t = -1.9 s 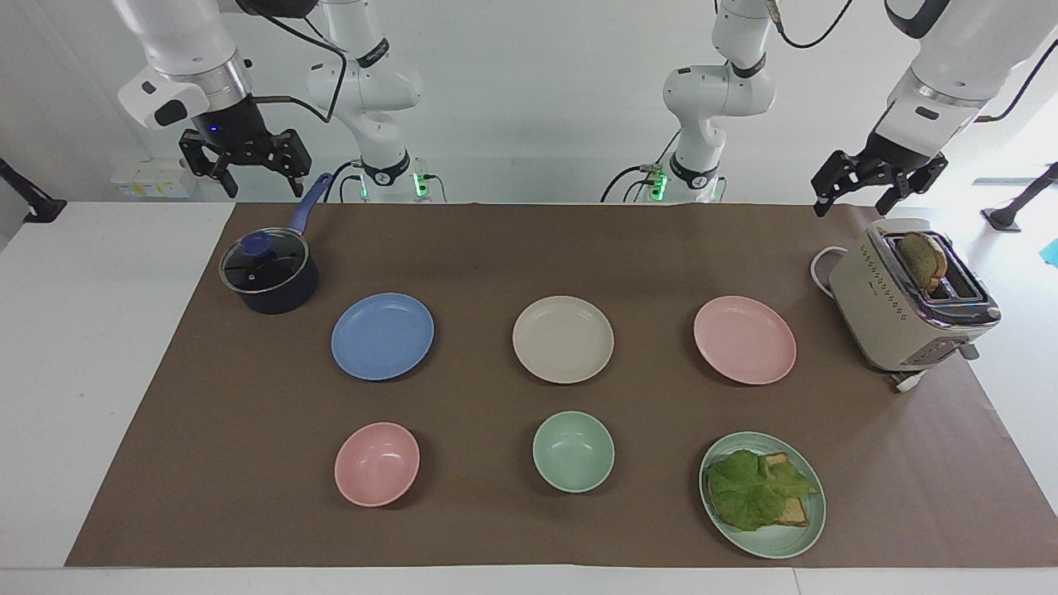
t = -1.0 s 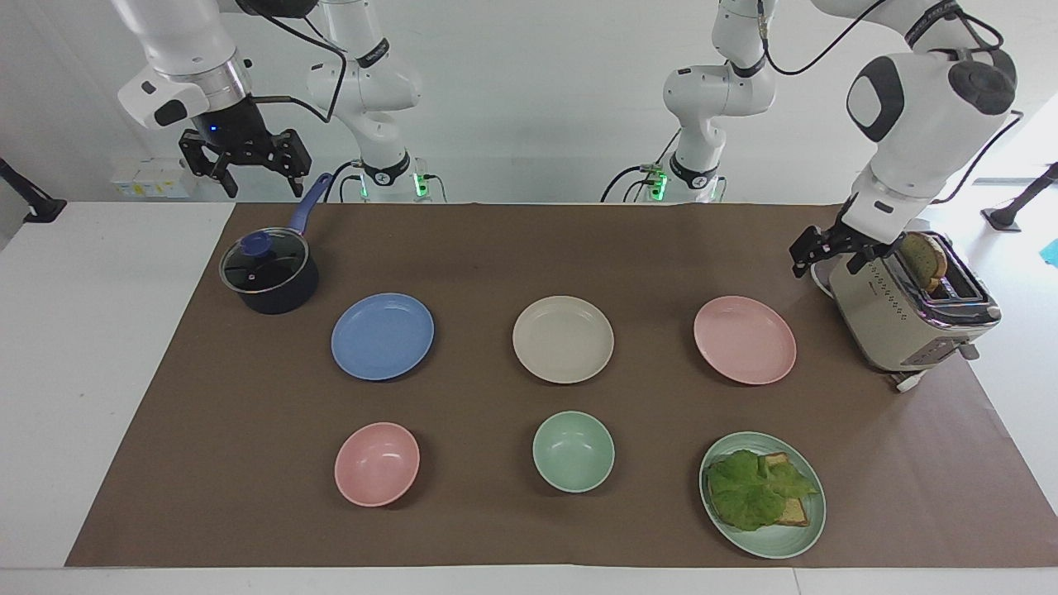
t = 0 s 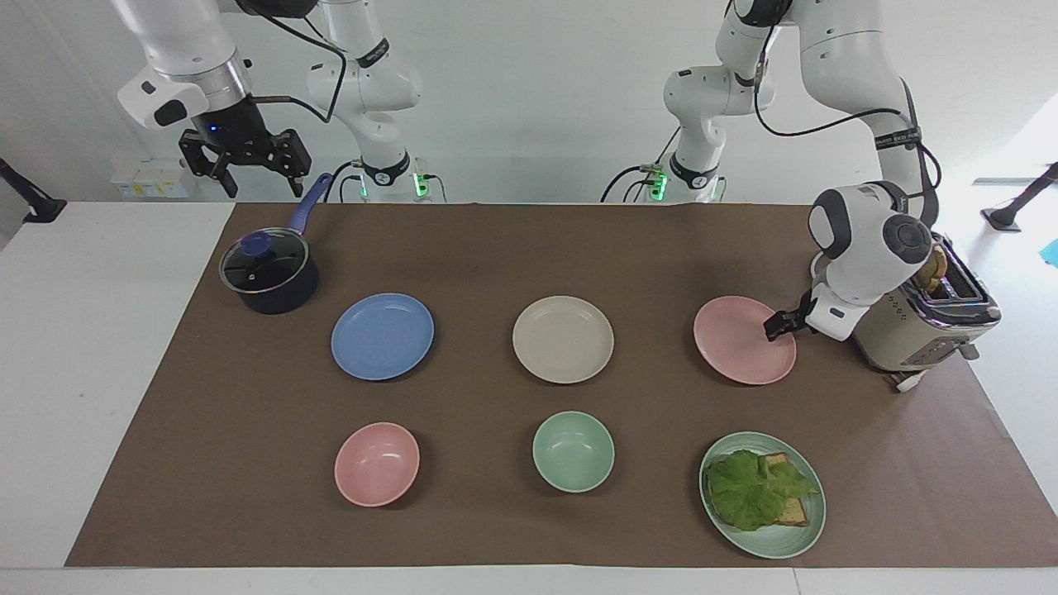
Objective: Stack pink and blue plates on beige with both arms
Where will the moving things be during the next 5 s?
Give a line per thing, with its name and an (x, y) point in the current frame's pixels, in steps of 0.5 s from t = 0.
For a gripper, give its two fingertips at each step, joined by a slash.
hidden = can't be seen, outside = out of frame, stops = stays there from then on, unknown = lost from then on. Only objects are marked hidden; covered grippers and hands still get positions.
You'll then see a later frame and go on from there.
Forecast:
pink plate: (744, 339) (743, 339) (735, 339) (706, 328) (605, 331) (571, 337) stops
robot's left gripper: (769, 339)/(809, 331) (779, 335)/(786, 333) (780, 316)/(782, 316) (723, 312)/(725, 312) (650, 313)/(652, 312) (611, 319)/(613, 318) (605, 321)/(614, 318) (642, 320)/(681, 309) (783, 232)/(841, 230) (890, 229)/(944, 217) (908, 227)/(959, 214)

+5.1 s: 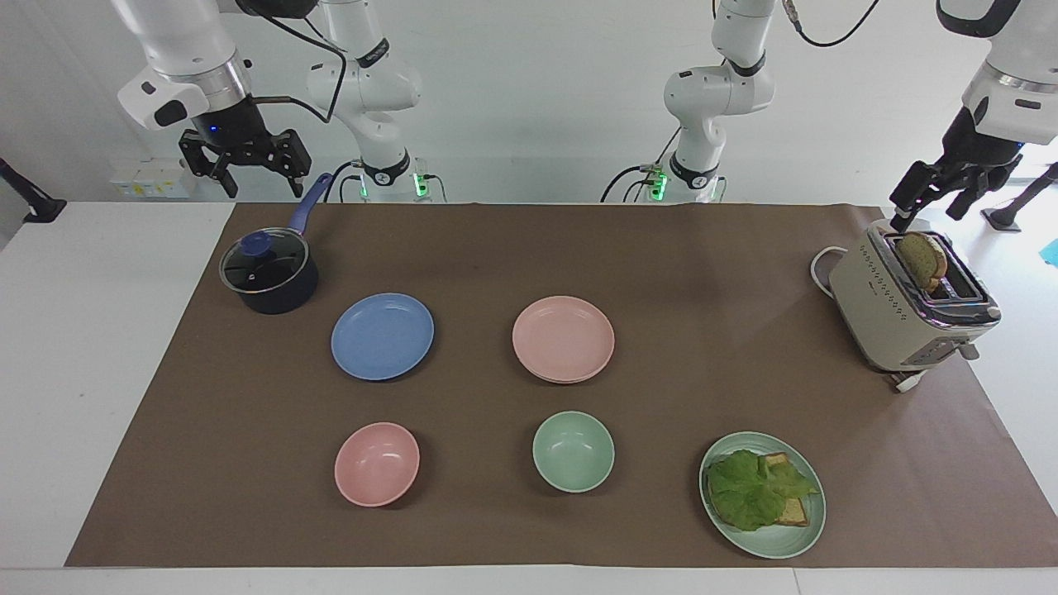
blue plate: (382, 336) (382, 336) (382, 336) (382, 336) (382, 336) (382, 336) (383, 334) (388, 327) (449, 313) (524, 315) (558, 325)
robot's right gripper: (235, 193)/(296, 193) (235, 193)/(296, 193) (235, 193)/(296, 193) (237, 214)/(298, 214) (284, 309)/(336, 303) (304, 333)/(350, 326) (327, 336)/(351, 333) (336, 330)/(338, 329) (387, 311)/(389, 311) (471, 312)/(474, 311) (508, 319)/(510, 318)

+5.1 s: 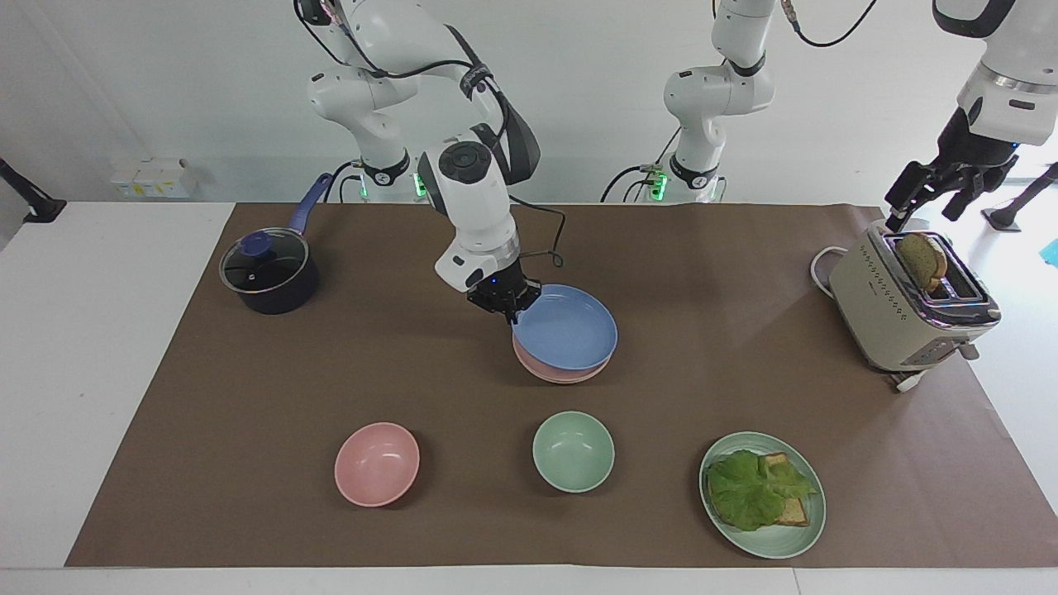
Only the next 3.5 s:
robot's right gripper: (511, 321)/(514, 321) (521, 327)/(523, 327) (511, 329)/(513, 329) (490, 331)/(523, 330) (407, 327)/(458, 327) (319, 278)/(374, 282) (258, 218)/(318, 221) (250, 190)/(309, 193)

